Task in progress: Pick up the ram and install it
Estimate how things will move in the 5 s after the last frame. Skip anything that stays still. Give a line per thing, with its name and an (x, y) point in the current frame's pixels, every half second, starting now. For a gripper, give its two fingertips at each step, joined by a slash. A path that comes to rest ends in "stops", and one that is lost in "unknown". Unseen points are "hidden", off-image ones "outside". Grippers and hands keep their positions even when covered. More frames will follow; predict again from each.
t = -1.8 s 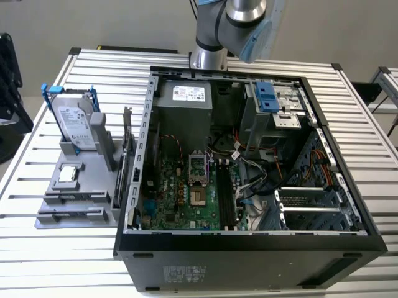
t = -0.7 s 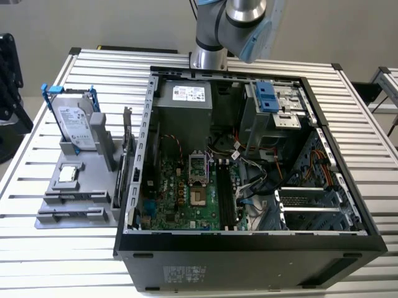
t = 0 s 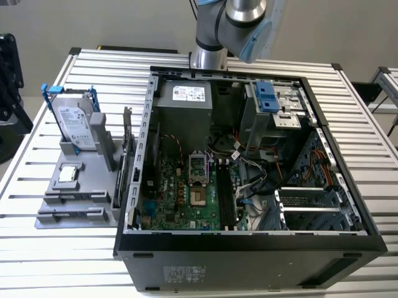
black two-finger gripper: (24, 132)/(26, 130) (24, 133)/(25, 130) (24, 133)/(25, 130) (24, 133)/(25, 130) (24, 133)/(25, 130) (24, 133)/(25, 130) (22, 135)/(26, 128) (21, 139)/(28, 123) (19, 143)/(30, 119) stops

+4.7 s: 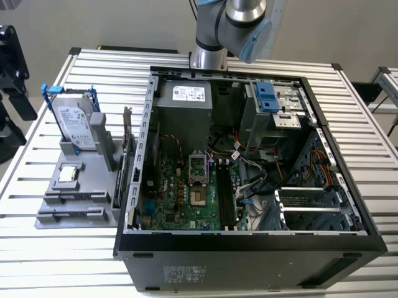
black two-finger gripper: (19, 144)/(30, 120) (20, 145)/(31, 121) (21, 146)/(32, 122) (22, 148)/(33, 124) (23, 149)/(34, 125) (23, 151)/(35, 126) (24, 152)/(35, 128) (25, 154)/(36, 130) (26, 155)/(37, 131) stops

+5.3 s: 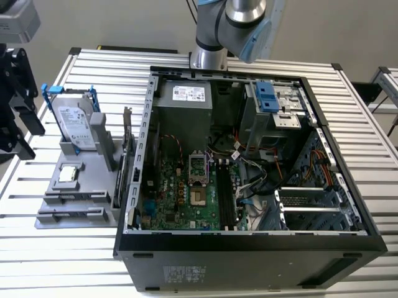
black two-finger gripper: (28, 158)/(39, 134) (29, 160)/(39, 135) (29, 160)/(40, 137) (30, 162)/(40, 138) (31, 163)/(41, 138) (32, 163)/(42, 139) (33, 165)/(42, 140) (33, 165)/(42, 141) stops

